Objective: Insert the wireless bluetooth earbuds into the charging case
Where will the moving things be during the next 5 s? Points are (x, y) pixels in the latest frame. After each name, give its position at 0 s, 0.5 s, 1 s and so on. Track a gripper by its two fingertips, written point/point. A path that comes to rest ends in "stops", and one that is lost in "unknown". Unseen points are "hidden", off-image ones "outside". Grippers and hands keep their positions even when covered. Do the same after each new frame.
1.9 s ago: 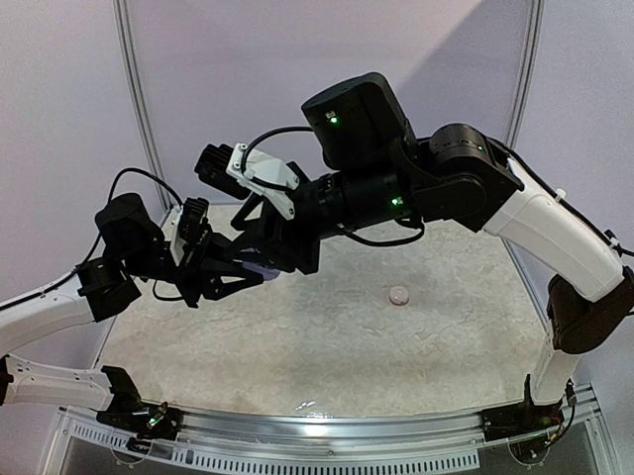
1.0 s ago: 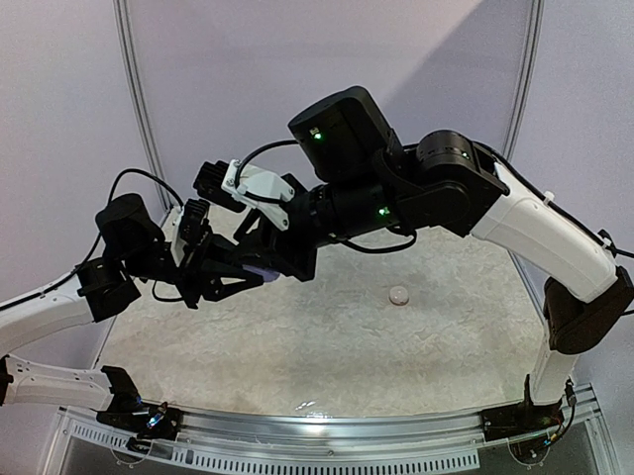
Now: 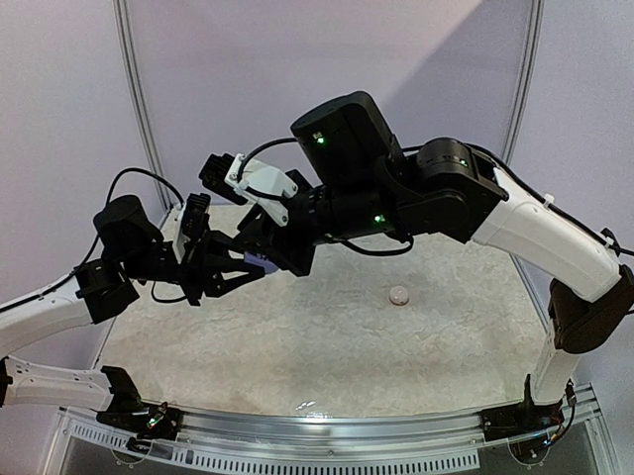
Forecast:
purple charging case: (262, 259) (261, 257) (259, 249) (257, 240) (255, 233) (254, 228) (255, 229) (256, 234) stops
robot's left gripper: (265, 258)/(263, 269) (265, 256)/(263, 267) (264, 251)/(262, 261) (260, 240)/(260, 249) (258, 234)/(258, 244) (257, 231)/(257, 241) (257, 237)/(257, 248) (257, 239)/(257, 250) stops
robot's right gripper: (236, 244)/(241, 232) (239, 241)/(243, 230) (236, 236)/(240, 228) (235, 232)/(239, 223) (236, 220)/(242, 212) (235, 204)/(246, 189) (249, 179)/(263, 167) (246, 227)/(255, 215) (241, 227)/(246, 219) (244, 222)/(246, 220) (244, 232)/(246, 230)

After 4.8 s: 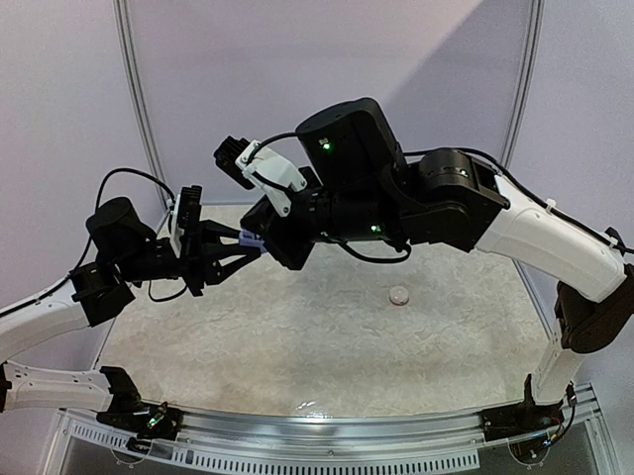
purple charging case: (257, 236) (257, 241) (258, 245) (259, 258) (259, 270) (260, 272) (257, 259) (250, 234) (242, 212) (242, 205) (241, 202)
robot's left gripper: (258, 240)/(258, 250) (260, 247)/(260, 258) (259, 246)/(259, 256) (259, 257)/(259, 270) (259, 270)/(259, 283) (261, 267)/(261, 280) (258, 272)/(257, 283) (248, 226)/(247, 233) (246, 219)/(246, 224) (244, 213)/(244, 217) (243, 208)/(242, 212)
robot's right gripper: (243, 228)/(244, 226) (247, 238)/(248, 236) (246, 239)/(251, 230) (240, 193)/(253, 180) (239, 261)/(247, 253) (246, 269)/(253, 261) (244, 264)/(248, 260) (246, 323)/(249, 318) (280, 260)/(315, 206) (239, 243)/(250, 177) (235, 224)/(241, 181)

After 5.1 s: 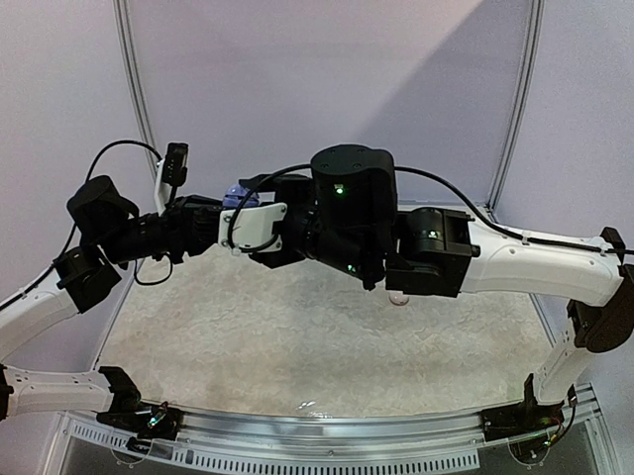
purple charging case: (240, 201) (240, 200) (238, 200) (232, 200) (231, 204) (234, 209) (241, 216) (246, 221) (245, 219) stops
robot's left gripper: (243, 209)/(242, 213) (242, 208)/(242, 211) (241, 208)/(240, 211) (239, 201)/(236, 208) (239, 205)/(238, 209) (240, 208)/(239, 212) (242, 213)/(243, 218) (250, 220)/(250, 223) stops
robot's right gripper: (236, 223)/(241, 184) (235, 221)/(238, 186) (233, 221)/(238, 186) (224, 223)/(232, 187) (225, 226)/(233, 191) (226, 231)/(236, 194) (242, 239)/(266, 183) (234, 261)/(252, 199) (230, 245)/(242, 202) (233, 239)/(246, 198) (238, 232)/(246, 201)

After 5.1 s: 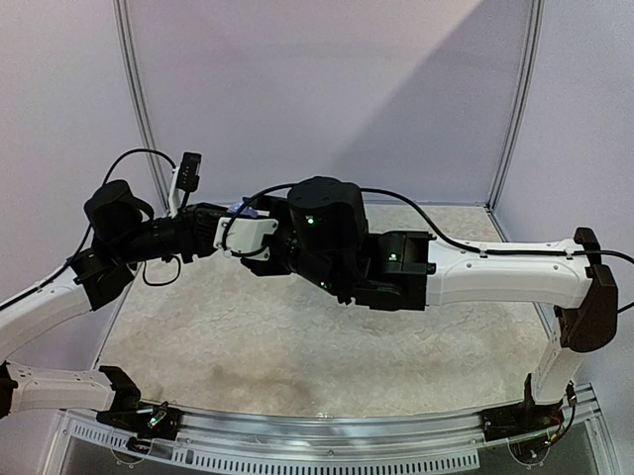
purple charging case: (244, 216) (244, 215) (249, 223) hidden (383, 264) hidden hidden hidden (426, 339) stops
robot's left gripper: (249, 218)/(249, 220) (249, 215)/(249, 219) (249, 211)/(250, 224) (242, 206)/(249, 222) (235, 212)/(249, 228) (234, 213)/(249, 229) (233, 214)/(248, 229) (233, 214)/(248, 230) (226, 215)/(244, 229) (153, 250)/(183, 243) (117, 269)/(150, 261)
robot's right gripper: (237, 232)/(246, 201) (236, 231)/(246, 200) (242, 241)/(253, 211) (269, 243)/(285, 217) (364, 272)/(384, 257) (423, 332)/(443, 328) (417, 343)/(437, 340) (413, 344)/(437, 340) (413, 325)/(452, 315) (467, 235)/(504, 244) (515, 255)/(545, 273)

